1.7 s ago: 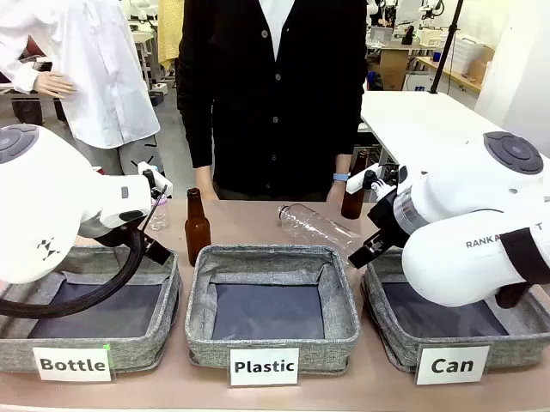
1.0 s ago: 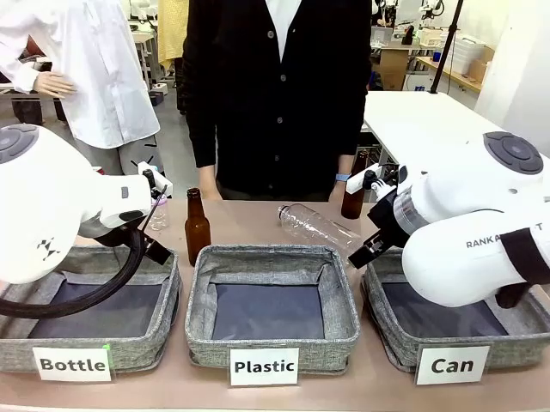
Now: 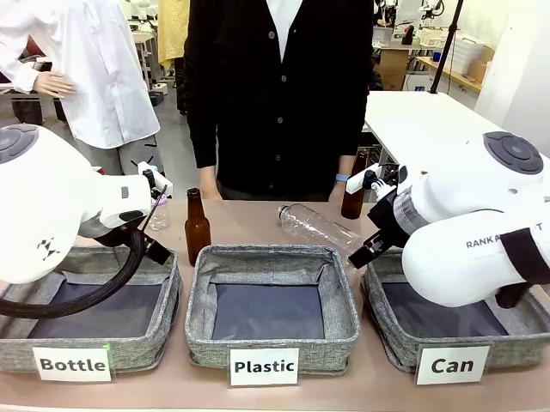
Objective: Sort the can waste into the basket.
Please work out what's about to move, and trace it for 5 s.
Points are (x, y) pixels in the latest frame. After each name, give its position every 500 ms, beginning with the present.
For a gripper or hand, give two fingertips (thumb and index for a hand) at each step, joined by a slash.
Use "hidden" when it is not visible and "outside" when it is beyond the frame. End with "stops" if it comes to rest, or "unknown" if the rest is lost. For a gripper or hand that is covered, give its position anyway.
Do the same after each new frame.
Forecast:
brown glass bottle: (354, 186) (354, 186) (354, 186) (354, 186) (354, 186) (353, 187) (339, 177) (312, 157) (282, 140) (206, 173) (108, 279)
hand on the left: (221, 203)/(215, 215) (221, 203)/(215, 215) (221, 204)/(215, 215) (220, 204)/(214, 216) (219, 204)/(213, 216) (219, 204)/(213, 216) (224, 203)/(218, 214) (251, 174)/(246, 193) (271, 125)/(269, 156) (214, 159)/(198, 183) (128, 262)/(89, 274)
hand on the right: (329, 207)/(335, 218) (328, 207)/(334, 218) (328, 207)/(334, 218) (329, 204)/(335, 215) (334, 192)/(345, 201) (344, 180)/(354, 190) (333, 174)/(327, 188) (302, 150)/(288, 161) (297, 151)/(285, 163) (317, 178)/(312, 187) (334, 203)/(340, 213)
robot's left gripper: (164, 261)/(134, 241) (182, 251)/(152, 245) (21, 181)/(10, 202) outside outside outside outside (42, 157)/(19, 148) (41, 156)/(18, 148) (51, 169)/(35, 161) (54, 186)/(45, 179)
robot's right gripper: (379, 240)/(351, 261) (402, 241)/(367, 244) (510, 198)/(507, 158) outside outside stops

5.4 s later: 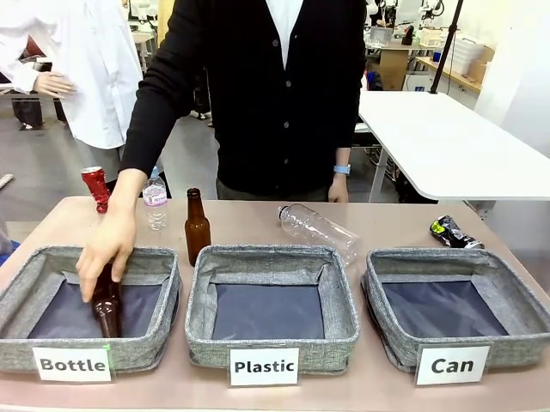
brown glass bottle: (106, 304) (101, 304) (94, 307) (95, 306) (102, 304) stops
large clear plastic bottle: (320, 232) (320, 232) (320, 232) (320, 232) (320, 232) (320, 232) (320, 232) (320, 232) (318, 233) (313, 231) (302, 211)
hand on the left: (116, 280)/(87, 300) (152, 163)/(129, 185) (181, 187)/(168, 202) (196, 201)/(190, 212) (192, 201)/(186, 212) (196, 201)/(190, 212) (208, 202)/(201, 213) (227, 202)/(219, 213) stops
hand on the right: (330, 202)/(336, 212) (322, 205)/(328, 215) (311, 204)/(317, 214) (302, 202)/(309, 212) (301, 201)/(307, 211) (303, 200)/(308, 210) (303, 194)/(308, 202) (305, 186)/(306, 198) (297, 217)/(294, 232) (286, 211)/(298, 239) (297, 199)/(286, 219)
robot's left gripper: outside outside outside (57, 195)/(54, 182) (64, 197)/(62, 183) (82, 202)/(81, 189) (85, 200)/(82, 189) (95, 199)/(92, 189) (105, 198)/(104, 188) (108, 193)/(107, 185) (113, 192)/(112, 185)

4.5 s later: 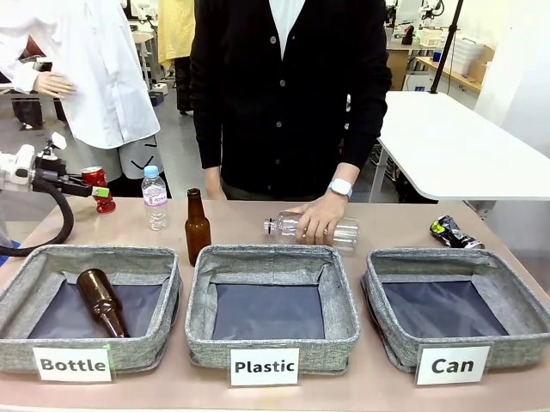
large clear plastic bottle: (313, 231) (302, 211) (292, 191) (298, 217) (282, 294) (279, 301) stops
crushed red can: (99, 190) (101, 189) (103, 187) (66, 169) hidden hidden hidden hidden (391, 215) (426, 219) (434, 231)
hand on the left: (225, 201)/(218, 212) (224, 200)/(217, 212) (222, 200)/(215, 211) (220, 199)/(214, 210) (221, 197)/(214, 209) (219, 198)/(213, 209) outside outside outside (192, 200)/(186, 211) (197, 200)/(191, 211)
hand on the right: (286, 211)/(298, 239) (297, 199)/(286, 219) (307, 188)/(273, 198) (339, 209)/(298, 243) (347, 221)/(309, 266) (329, 201)/(286, 220) (318, 198)/(289, 211) (309, 200)/(297, 212) (299, 203)/(305, 213) (302, 203)/(308, 213) (307, 203)/(313, 213)
robot's left gripper: (108, 193)/(107, 185) (113, 192)/(112, 185) (115, 190)/(115, 187) (91, 168)/(92, 166) outside outside (6, 244)/(19, 235) (226, 208)/(232, 199) (402, 234)/(403, 222) (439, 235)/(439, 224) (442, 246)/(442, 236)

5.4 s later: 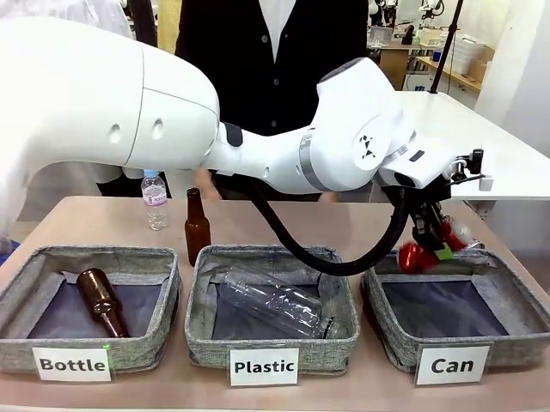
crushed red can: (434, 247) (444, 304) (446, 316) stops
small water bottle with blue cap: (155, 198) (155, 198) (155, 198) (188, 190) (223, 174) (251, 180) (254, 257) (256, 326) stops
hand on the left: (217, 199)/(211, 210) (210, 183)/(201, 190) (180, 201)/(148, 209) (202, 190)/(178, 207) (228, 164)/(222, 193) (254, 165)/(251, 200) (263, 193)/(255, 234) (260, 191)/(248, 229) (251, 178)/(249, 186) (224, 188)/(220, 198) (197, 198)/(191, 209)
hand on the right: (320, 205)/(326, 215) (324, 207)/(330, 218) (324, 208)/(330, 218) (324, 208)/(330, 218) (322, 207)/(328, 218) (321, 206)/(327, 217) (321, 206)/(327, 216) (319, 205)/(325, 215) (314, 204)/(320, 215) (306, 203)/(312, 214) (299, 201)/(305, 212)
robot's left gripper: (446, 260)/(446, 226) (446, 259)/(446, 226) (428, 254)/(429, 226) (312, 189)/(322, 181) outside/(36, 143) outside outside stops
robot's right gripper: outside outside outside outside outside (537, 187)/(548, 124) (539, 186)/outside (540, 187)/outside (539, 187)/outside (499, 189)/(469, 155) (512, 197)/(468, 183)

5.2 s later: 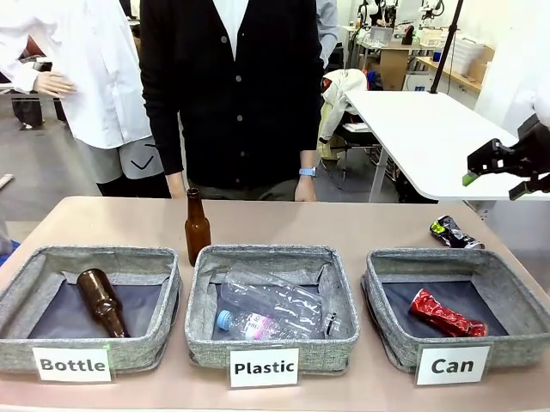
brown glass bottle: (102, 304) (102, 304) (102, 304) (102, 304) (102, 304) (102, 304) (102, 304) (96, 306) (89, 308) (93, 307) (101, 306)
brown glass bottle: (198, 230) (198, 230) (198, 230) (200, 228) (203, 226) (199, 208) (173, 221) (159, 258) (145, 295) (142, 302) (144, 302)
hand on the left: (186, 202)/(180, 214) (205, 196)/(199, 207) (225, 191)/(217, 200) (220, 203)/(203, 218) (214, 215)/(188, 237) (187, 210)/(189, 229) (162, 220)/(149, 243) (157, 238)/(143, 260) (152, 256)/(137, 276) (186, 208)/(176, 222) (208, 190)/(201, 199)
hand on the right: (296, 201)/(302, 212) (296, 201)/(302, 212) (296, 202)/(302, 213) (305, 203)/(311, 214) (314, 204)/(320, 215) (315, 205)/(321, 215) (315, 205)/(321, 215) (311, 204)/(317, 215) (307, 204)/(313, 214) (302, 203)/(308, 214) (296, 203)/(302, 213)
robot's right gripper: (508, 197)/(465, 182) (526, 208)/(486, 214) (493, 194)/(469, 210) (485, 206)/(464, 220) (478, 212)/(457, 226) (466, 223)/(446, 237) (462, 226)/(442, 239) (465, 233)/(445, 244) (461, 241)/(440, 243) stops

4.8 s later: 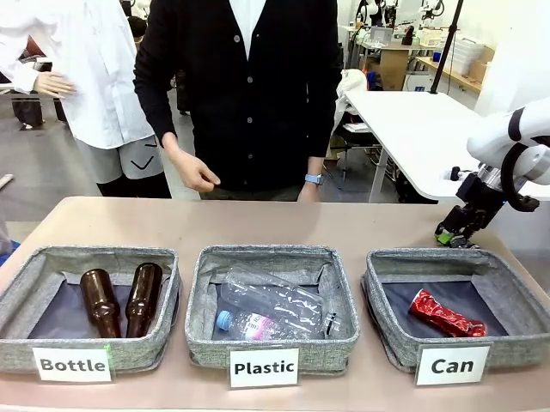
crushed red can: (446, 316) (446, 316) (446, 316) (446, 316) (446, 316) (446, 316) (443, 315) (429, 314) (415, 312) (410, 311) (410, 311)
crushed black can: (457, 239) (464, 239) (470, 236) (474, 235) (488, 242) (501, 249) (509, 260) (490, 283) (472, 307) (465, 316) (465, 316)
hand on the left: (218, 182)/(211, 190) (192, 202)/(186, 212) (186, 203)/(180, 215) (191, 203)/(185, 215) (202, 203)/(195, 215) (212, 203)/(206, 214) (221, 203)/(214, 214) stops
hand on the right: (298, 203)/(304, 214) (294, 203)/(300, 213) (297, 204)/(303, 214) (301, 205)/(307, 215) (308, 205)/(314, 216) (314, 206)/(320, 216) (320, 206)/(326, 216) stops
robot's right gripper: (452, 245)/(447, 245) (449, 243)/(449, 243) (447, 243)/(447, 243) (450, 233)/(450, 233) (471, 201)/(471, 201) (491, 270)/(491, 270) (496, 270)/(516, 288) (488, 255)/(514, 281) (480, 247)/(494, 264) (502, 216)/(509, 188) (496, 211)/(501, 176)

